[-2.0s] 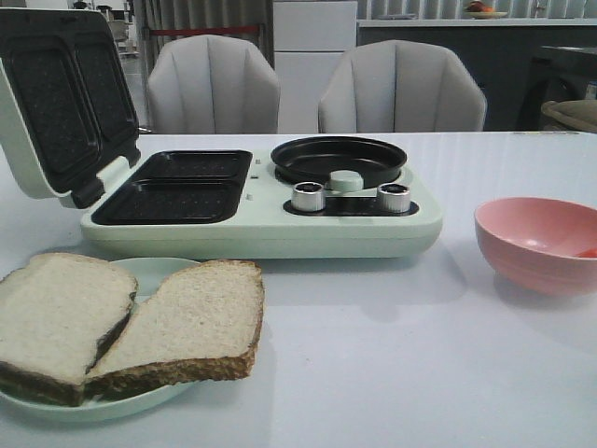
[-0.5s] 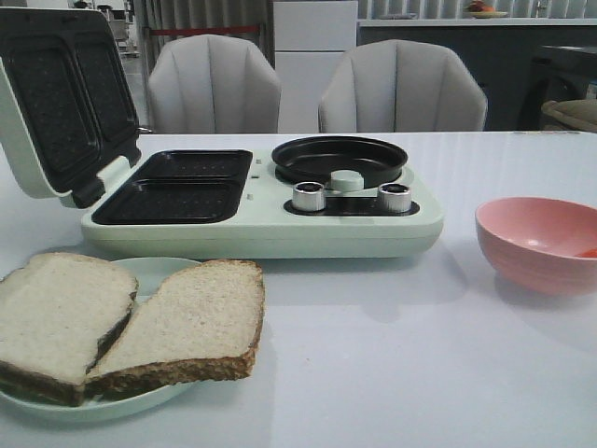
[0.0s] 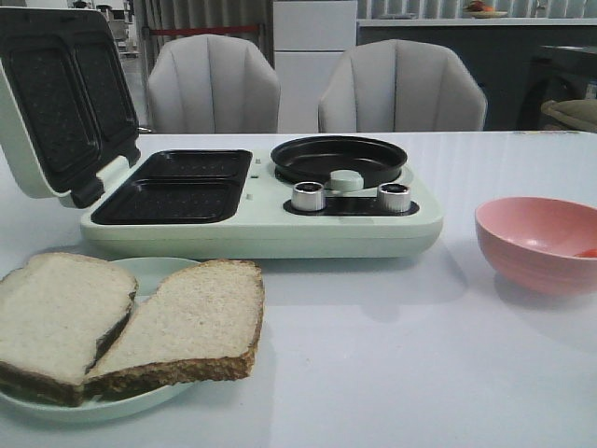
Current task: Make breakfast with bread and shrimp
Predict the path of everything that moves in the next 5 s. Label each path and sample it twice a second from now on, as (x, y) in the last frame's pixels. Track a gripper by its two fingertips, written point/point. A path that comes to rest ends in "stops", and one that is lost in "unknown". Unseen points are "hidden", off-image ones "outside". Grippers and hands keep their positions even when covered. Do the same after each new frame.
bread slice: (58, 324) (58, 324) (58, 324) (58, 324) (60, 324) (61, 324) (74, 318) (68, 276) (70, 160) (155, 70) (192, 75)
robot's left gripper: outside outside outside outside outside (16, 313)/outside (18, 311)/outside (2, 283)/outside (1, 125)/outside (104, 3)/(105, 24) (165, 55)/(166, 71)

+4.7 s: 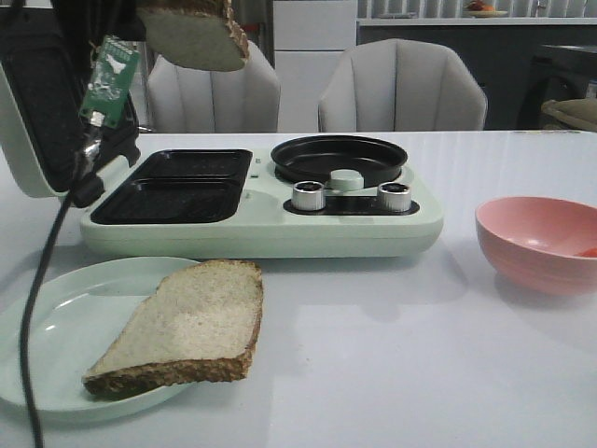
bread slice: (191, 35) (193, 104) (196, 148) (201, 155) (203, 161) stops
robot's left gripper: (140, 7)/(141, 26) (164, 101)/(165, 116) (170, 141)/(170, 155) (174, 145)/(176, 178) (141, 122)/(161, 168) (101, 4)/(149, 41) outside outside stops

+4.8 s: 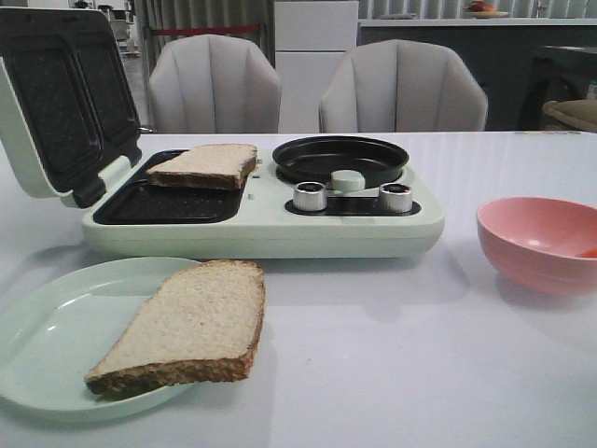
bread slice: (188, 327) (188, 327) (188, 327) (188, 327) (188, 327) (185, 328) (180, 243) (162, 167) (157, 176) (159, 174) (163, 186)
robot's right gripper: outside outside (419, 172)/(491, 211) (285, 229)/(336, 273) (239, 278)/(290, 320) (213, 286)/(247, 312) (206, 195)/(228, 212) (171, 96)/(191, 111) (174, 140)/(193, 151) (160, 94)/(207, 115) (270, 28)/(319, 39)

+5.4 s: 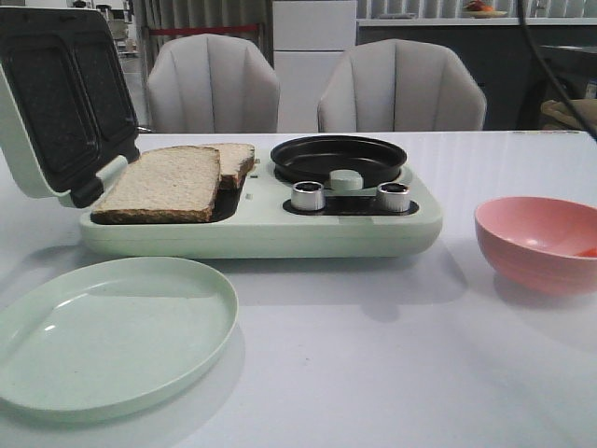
mint sandwich maker lid: (63, 103) (63, 103) (63, 103) (63, 103) (63, 103) (63, 103) (63, 103) (63, 103) (63, 103) (69, 102) (109, 112)
robot's left gripper: outside outside outside outside outside outside outside outside outside outside (72, 50)/(79, 28)

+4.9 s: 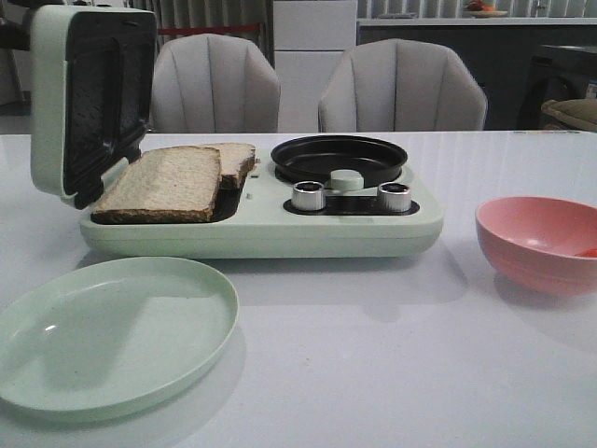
mint sandwich maker lid: (92, 101) (166, 149) (169, 154) stops
robot's left gripper: (43, 54)/(51, 31) (172, 78)/(182, 64) (195, 123)/(226, 92) (41, 33)/(86, 25) outside stops

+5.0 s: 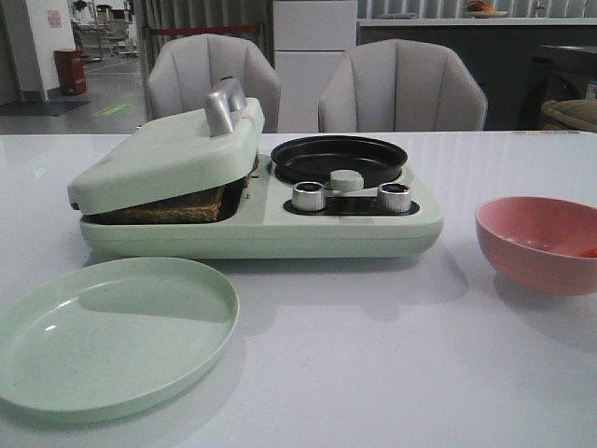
pink bowl: (548, 245) (548, 245) (548, 245) (528, 223) (491, 97) (409, 21) (361, 34) (346, 72) (353, 58) (367, 24) (403, 45)
orange shrimp: (590, 257) (590, 257) (590, 257) hidden hidden (366, 39) (362, 73) (351, 129) (344, 161) (343, 171) (343, 171)
robot's right gripper: outside outside (572, 225)/outside (563, 227)/(581, 231) (543, 72)/(560, 78) (431, 7)/(447, 11) (411, 24)/(428, 24) (353, 54)/(364, 40) (356, 6)/outside (412, 12)/(429, 13) (414, 34)/(431, 38)

